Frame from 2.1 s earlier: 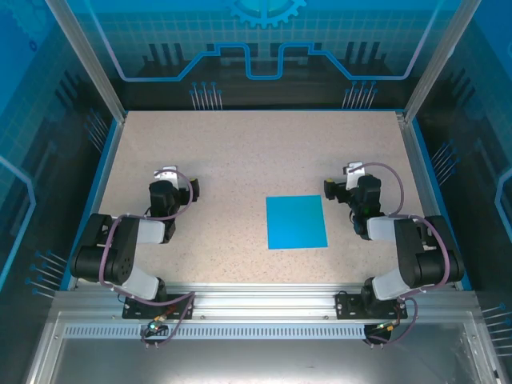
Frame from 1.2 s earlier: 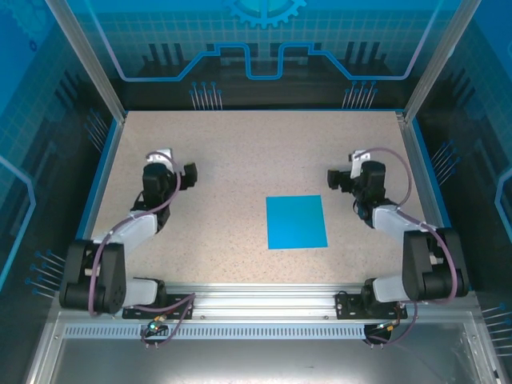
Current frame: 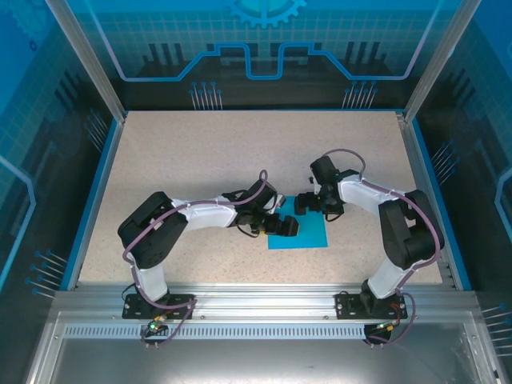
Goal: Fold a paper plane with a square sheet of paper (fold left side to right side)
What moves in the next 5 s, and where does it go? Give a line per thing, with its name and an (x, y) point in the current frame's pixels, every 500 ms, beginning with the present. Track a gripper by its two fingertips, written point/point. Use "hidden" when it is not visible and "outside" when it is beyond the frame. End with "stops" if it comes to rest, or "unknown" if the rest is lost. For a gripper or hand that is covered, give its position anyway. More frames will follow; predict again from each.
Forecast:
blue square paper sheet: (296, 222) (296, 222) (296, 222) (296, 222) (296, 222) (295, 221) (294, 221) (295, 212) (299, 193) (294, 183) (287, 177)
robot's left gripper: (272, 232)/(295, 233) (273, 232)/(295, 233) (273, 232)/(295, 233) (273, 232)/(295, 233) (273, 232)/(295, 233) (273, 232)/(295, 233) (270, 229)/(293, 230) (236, 202)/(257, 197) (233, 189)/(248, 187) (247, 171)/(254, 178) (259, 169)/(263, 179)
robot's right gripper: (300, 211)/(326, 211) (294, 219)/(320, 218) (295, 220)/(320, 219) (299, 207)/(324, 205) (297, 200)/(322, 197) (295, 208)/(317, 205) (295, 218)/(304, 218) (296, 205)/(300, 206) (294, 187)/(296, 189) (294, 169)/(295, 170) (289, 166)/(289, 166)

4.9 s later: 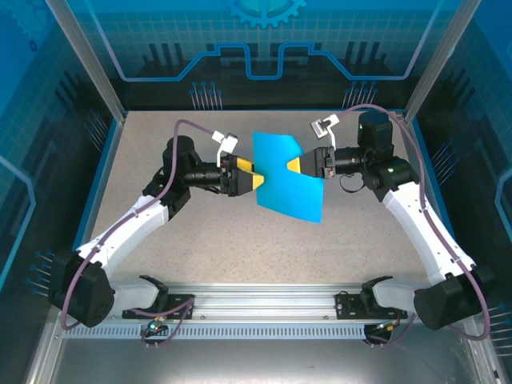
blue square paper sheet: (287, 177) (287, 178) (290, 179) (281, 206) (272, 202) (274, 206) (276, 206) (278, 205) stops
robot's left gripper: (259, 169)/(263, 179) (265, 177)/(266, 181) (263, 182)/(263, 182) (256, 208)/(257, 208) (254, 200)/(254, 200) (254, 203)/(261, 202) (264, 202)/(275, 199) (269, 204)/(281, 201) (271, 203)/(283, 200) (273, 202)/(282, 200) (265, 199)/(278, 196)
robot's right gripper: (289, 166)/(289, 166) (294, 164)/(295, 164) (299, 170)/(303, 172) (307, 185)/(329, 188) (289, 204)/(299, 207) (285, 205)/(295, 208) (285, 205)/(295, 208) (286, 203)/(296, 207) (283, 186)/(292, 191) (280, 190)/(281, 191) (284, 192)/(284, 192)

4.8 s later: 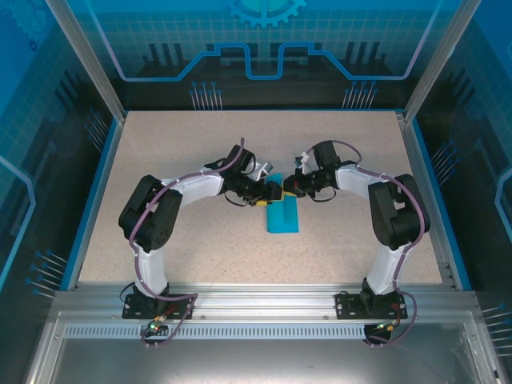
robot's left gripper: (272, 202)/(283, 199) (257, 203)/(272, 200) (265, 210)/(279, 207) stops
robot's right gripper: (281, 191)/(281, 191) (290, 193)/(290, 193) (294, 197)/(294, 197) (293, 198)/(297, 200) (304, 189)/(314, 193) (306, 198)/(318, 202) (306, 200)/(317, 204) (304, 200)/(313, 204) (301, 201)/(309, 205) (299, 204)/(307, 207) (298, 205)/(306, 208)

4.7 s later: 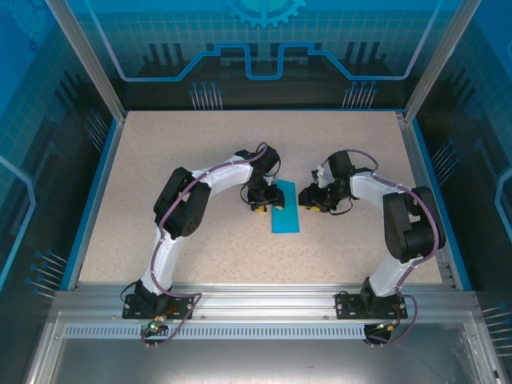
robot's left gripper: (266, 212)/(279, 210) (265, 212)/(279, 211) (265, 212)/(279, 211) (265, 212)/(280, 211) (265, 212)/(279, 211) (265, 212)/(279, 211) (265, 212)/(279, 211) (265, 212)/(279, 211) (265, 211)/(280, 209) (274, 203)/(285, 202) (282, 209)/(292, 206)
robot's right gripper: (298, 205)/(306, 208) (297, 205)/(305, 207) (296, 206)/(303, 208) (296, 205)/(302, 208) (296, 206)/(301, 208) (306, 199)/(310, 201) (295, 209)/(297, 210) stops

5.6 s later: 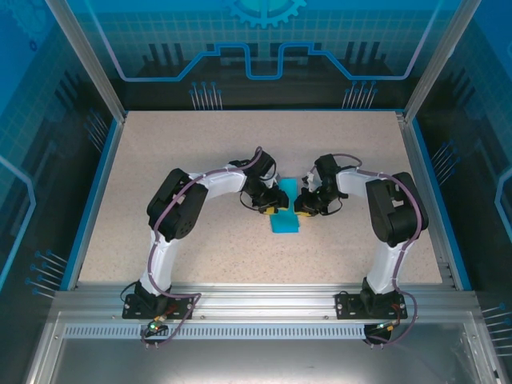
robot's left gripper: (276, 213)/(285, 210) (276, 213)/(286, 210) (276, 213)/(286, 210) (270, 217)/(281, 214) (274, 217)/(285, 215) (273, 222)/(284, 220) (277, 232)/(288, 231) (280, 237)/(291, 237) (282, 240)/(294, 240) (282, 242)/(295, 242) (279, 233)/(291, 233)

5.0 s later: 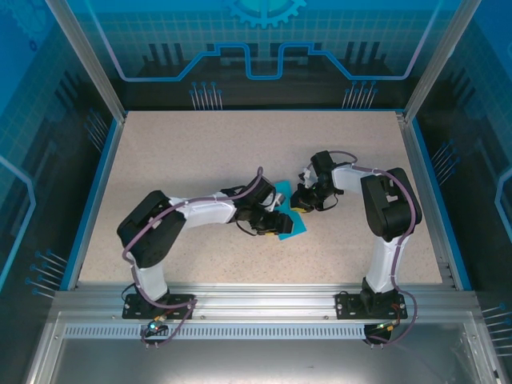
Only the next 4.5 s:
robot's left gripper: (278, 233)/(291, 232) (281, 237)/(294, 237) (282, 237)/(294, 237) (281, 237)/(294, 237) (280, 237)/(293, 237) (279, 231)/(292, 230) (283, 215)/(296, 214) (280, 219)/(292, 218) stops
robot's right gripper: (291, 209)/(292, 210) (290, 209)/(292, 210) (300, 193)/(307, 196) (303, 227)/(305, 228) (297, 229)/(299, 230) (299, 231)/(301, 231) (300, 231)/(301, 231) (299, 229)/(301, 230) (296, 222)/(297, 223) (297, 225)/(298, 225)

